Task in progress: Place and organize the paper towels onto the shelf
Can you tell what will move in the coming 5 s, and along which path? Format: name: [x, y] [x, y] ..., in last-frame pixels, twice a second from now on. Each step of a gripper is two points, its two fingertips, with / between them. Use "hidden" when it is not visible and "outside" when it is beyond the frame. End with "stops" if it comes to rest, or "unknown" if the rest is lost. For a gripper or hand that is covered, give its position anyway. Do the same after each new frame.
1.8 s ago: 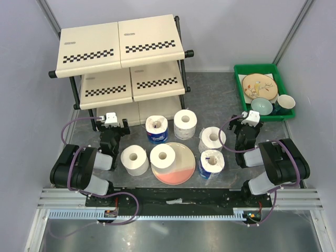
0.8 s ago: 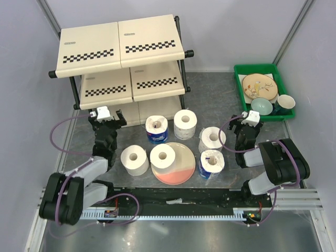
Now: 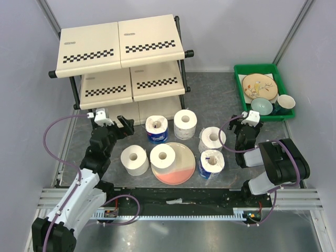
blue wrapped Tempo paper roll: [157, 129] [157, 129] [157, 129] [157, 129] [157, 129] [156, 129] [154, 116] [149, 80] [145, 46] [133, 33] [126, 31]
robot's left gripper: [116, 123]/[132, 120] [131, 130]/[146, 129] [137, 127]/[153, 126] [138, 125]/[154, 124] [143, 124]/[154, 123] [147, 124]/[152, 124] [141, 111]/[147, 111] [130, 82]/[136, 83] [130, 39]/[137, 40] [120, 23]/[128, 23] [108, 25]/[115, 25]

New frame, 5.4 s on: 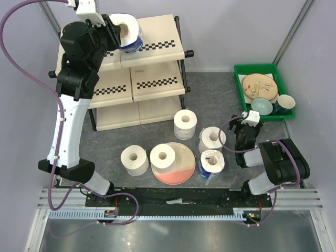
blue wrapped Tempo paper roll: [126, 33] [127, 33] [128, 32] [129, 31] [130, 29] [131, 25] stops
robot's left gripper: [111, 28]/[119, 27] [112, 28]/[119, 27] [109, 28]/[124, 27] [110, 23]/[125, 22] [109, 21]/[124, 19] [101, 29]/[116, 28] [126, 106]/[137, 107] [167, 140]/[177, 147] [193, 148]/[205, 156] [200, 149]/[212, 157] [201, 152]/[211, 159]

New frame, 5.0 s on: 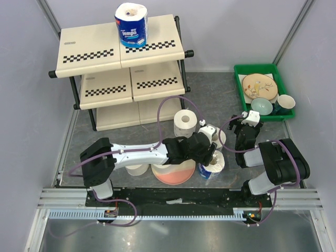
blue wrapped Tempo paper roll: [211, 164] [211, 165] [204, 160] [188, 145] [175, 135] [159, 115] [120, 83] [86, 62] [98, 51] [113, 45] [118, 41]
robot's left gripper: [200, 152]/[211, 159] [204, 153]/[211, 158] [200, 153]/[205, 157] [177, 135]/[183, 139] [161, 127]/[168, 131] [144, 109]/[152, 112] [102, 81]/[112, 82] [50, 60]/[62, 59] [80, 48]/[93, 48] [92, 45]/[104, 45] [102, 38]/[112, 38]

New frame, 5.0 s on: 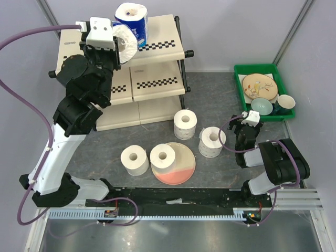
blue wrapped Tempo paper roll: [120, 42] [104, 28] [101, 32] [100, 33] [99, 33] [100, 33] [101, 32] [100, 31] stops
robot's left gripper: [102, 38]/[113, 39] [86, 26]/[97, 25] [84, 30]/[93, 29] [83, 30]/[92, 29] [83, 29]/[92, 29] [83, 30]/[92, 29] [82, 31]/[94, 29] [78, 31]/[94, 29] [79, 28]/[96, 26] [79, 27]/[96, 25] [79, 26]/[95, 23]

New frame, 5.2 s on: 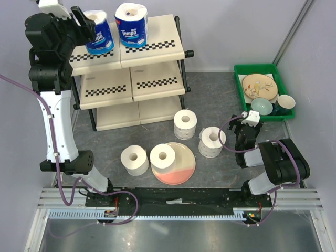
robot's left gripper: [77, 24]/[93, 22] [74, 23]/[90, 20] [72, 29]/[89, 27] [65, 34]/[84, 31] [62, 35]/[80, 31] [41, 35]/[59, 28] [47, 34]/[62, 27] [54, 34]/[68, 29] [64, 38]/[77, 33] [71, 35]/[82, 32] [74, 32]/[84, 30]
robot's right gripper: [235, 118]/[252, 121] [235, 118]/[252, 122] [235, 118]/[252, 121] [242, 76]/[262, 82] [220, 39]/[240, 41] [179, 17]/[201, 14] [158, 26]/[180, 23] [151, 24]/[173, 21] [149, 27]/[170, 23] stops

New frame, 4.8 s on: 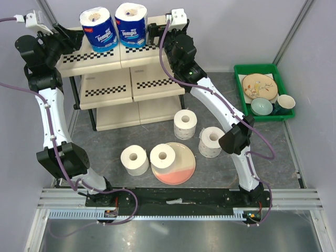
robot's left gripper: [73, 33]/[83, 31] [75, 33]/[84, 31] [57, 40]/[68, 35] [62, 65]/[76, 61] [101, 107]/[111, 109] [112, 112]/[120, 113] [141, 116]/[150, 119] [160, 125]/[171, 127] [167, 113]/[181, 115] [168, 117]/[183, 119] [170, 116]/[184, 118]
robot's right gripper: [149, 26]/[170, 23] [149, 26]/[170, 23] [171, 24]/[194, 26] [224, 53]/[248, 60] [228, 111]/[249, 115] [222, 124]/[242, 128] [222, 126]/[242, 131] [222, 128]/[241, 134] [220, 133]/[238, 140] [218, 135]/[236, 141] [217, 135]/[235, 141]

